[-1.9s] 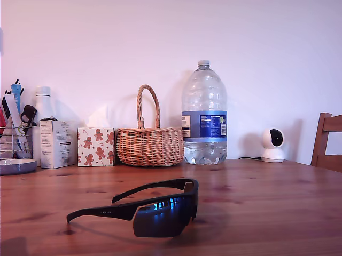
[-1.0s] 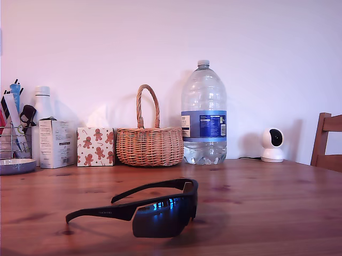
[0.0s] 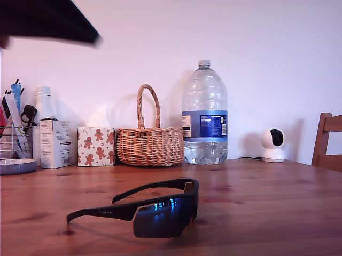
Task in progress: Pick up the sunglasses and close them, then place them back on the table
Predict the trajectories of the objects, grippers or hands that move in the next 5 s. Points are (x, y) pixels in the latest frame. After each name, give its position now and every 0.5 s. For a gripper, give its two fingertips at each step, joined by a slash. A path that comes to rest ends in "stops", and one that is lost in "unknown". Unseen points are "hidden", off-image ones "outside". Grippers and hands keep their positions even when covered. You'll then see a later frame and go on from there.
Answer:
black sunglasses with blue lenses: (149, 209) (149, 209) (149, 209) (149, 209) (149, 209) (152, 209) (155, 211) (161, 181) (166, 148) (167, 144) (184, 110)
robot's left gripper: (97, 39)/(97, 39) (153, 89)/(154, 89) (173, 152)/(199, 143) (179, 189)/(209, 185) (183, 208)/(213, 208) (193, 214)/(211, 215) (189, 221)/(197, 222) (181, 216)/(187, 217) (194, 151)/(199, 149) (191, 152)/(196, 149) (214, 108)/(217, 97)
robot's right gripper: outside outside outside outside outside outside outside outside outside outside (331, 77)/(332, 78)

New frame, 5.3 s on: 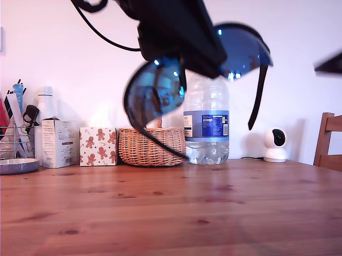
black sunglasses with blue lenses: (196, 81) (182, 100) (170, 108) (162, 111) (164, 101) (162, 101) (159, 105) (162, 103) (167, 98) (176, 84) (178, 82)
robot's left gripper: (218, 75)/(221, 64) (202, 103)/(204, 98) (187, 115)/(188, 114) (175, 128)/(176, 129) (184, 103)/(186, 103) (181, 107)/(183, 107) (178, 109)/(180, 108) (180, 105)/(182, 105) (185, 97)/(187, 96) (188, 96)/(190, 97) (188, 98)/(190, 99)
robot's right gripper: (315, 71)/(315, 72) (293, 69)/(293, 70) (272, 89)/(272, 90) (226, 62)/(230, 88) (201, 65)/(204, 89) (197, 58)/(199, 82) (190, 55)/(192, 79) (182, 57)/(185, 82) (169, 67)/(174, 93) (165, 55)/(169, 85) (173, 22)/(174, 56)

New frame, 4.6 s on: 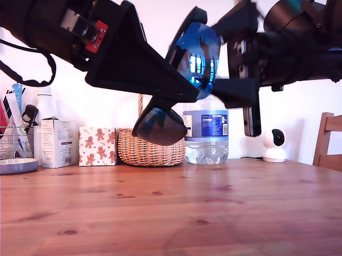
black sunglasses with blue lenses: (178, 80) (177, 82) (172, 87) (158, 100) (149, 110) (171, 82) (172, 78) (167, 81) (159, 91) (161, 109) (159, 139)
robot's left gripper: (189, 95)/(191, 96) (187, 98)/(189, 99) (185, 98)/(187, 99) (171, 107)/(172, 109) (165, 115)/(166, 117) (194, 69)/(196, 66) (196, 59)/(199, 56) (181, 70)/(183, 68) (183, 78)/(186, 76) (177, 83)/(180, 81) (167, 112)/(170, 112)
robot's right gripper: (166, 46)/(169, 77) (174, 20)/(174, 54) (176, 25)/(177, 59) (183, 39)/(184, 73) (202, 68)/(205, 97) (199, 113)/(209, 132) (194, 123)/(204, 143) (174, 126)/(183, 148) (147, 100)/(153, 124) (147, 76)/(148, 105) (146, 86)/(149, 112)

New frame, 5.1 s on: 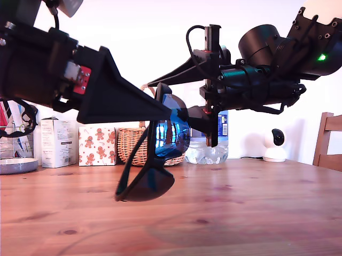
black sunglasses with blue lenses: (156, 146) (155, 188) (156, 201) (162, 209) (161, 209) (162, 207) (162, 204) (162, 206) (162, 209) (161, 212) (162, 217)
robot's left gripper: (165, 115)/(169, 115) (156, 131)/(159, 131) (142, 158)/(146, 160) (124, 197)/(126, 201) (121, 206)/(124, 212) (138, 219)/(138, 219) (158, 224)/(159, 224) (161, 223)/(162, 223) (158, 235)/(158, 235) stops
robot's right gripper: (149, 87)/(152, 113) (173, 91)/(176, 114) (174, 89)/(176, 113) (174, 88)/(176, 112) (174, 90)/(176, 114) (165, 87)/(166, 113) (165, 94)/(168, 120) (159, 100)/(163, 127) (138, 97)/(142, 127) (138, 110)/(144, 141) (148, 159)/(161, 188)

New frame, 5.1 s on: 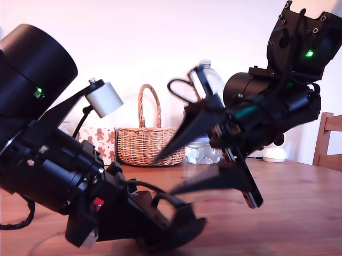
black sunglasses with blue lenses: (162, 218) (161, 218) (159, 218) (156, 218) (154, 218) (154, 218) (154, 218) (154, 218) (153, 218) (150, 217) (143, 212)
robot's left gripper: (156, 233)/(156, 233) (156, 233)/(156, 234) (152, 228)/(152, 228) (137, 217)/(137, 217) (101, 211)/(101, 211) (70, 228)/(70, 228) (86, 209)/(86, 209) (61, 152)/(61, 152) (24, 143)/(24, 143) stops
robot's right gripper: (151, 169)/(165, 196) (146, 144)/(157, 174) (148, 118)/(156, 147) (150, 125)/(159, 153) (167, 176)/(175, 188) (165, 154)/(189, 161) (159, 160)/(183, 162) (145, 165)/(169, 168) (131, 194)/(156, 194) (140, 208)/(151, 207) (130, 203)/(138, 203)

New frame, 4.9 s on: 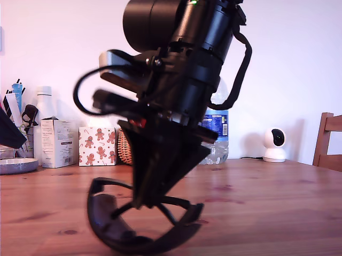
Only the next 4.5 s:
black sunglasses with blue lenses: (143, 219) (140, 182) (143, 186) (157, 206) (170, 227) stops
robot's left gripper: (22, 144)/(22, 144) (23, 143)/(23, 143) (31, 137)/(31, 137) (31, 138)/(31, 138) (31, 138)/(31, 138) (31, 138)/(32, 138) (39, 130)/(39, 130) (66, 93)/(66, 93) (66, 76)/(66, 76) (51, 80)/(51, 80)
robot's right gripper: (136, 207)/(143, 206) (136, 167)/(142, 172) (134, 169)/(138, 177) (150, 211)/(154, 218) (168, 232)/(173, 237) (166, 217)/(182, 229) (201, 193)/(214, 205) (194, 162)/(194, 162) (198, 138)/(199, 138) (239, 114)/(239, 114)

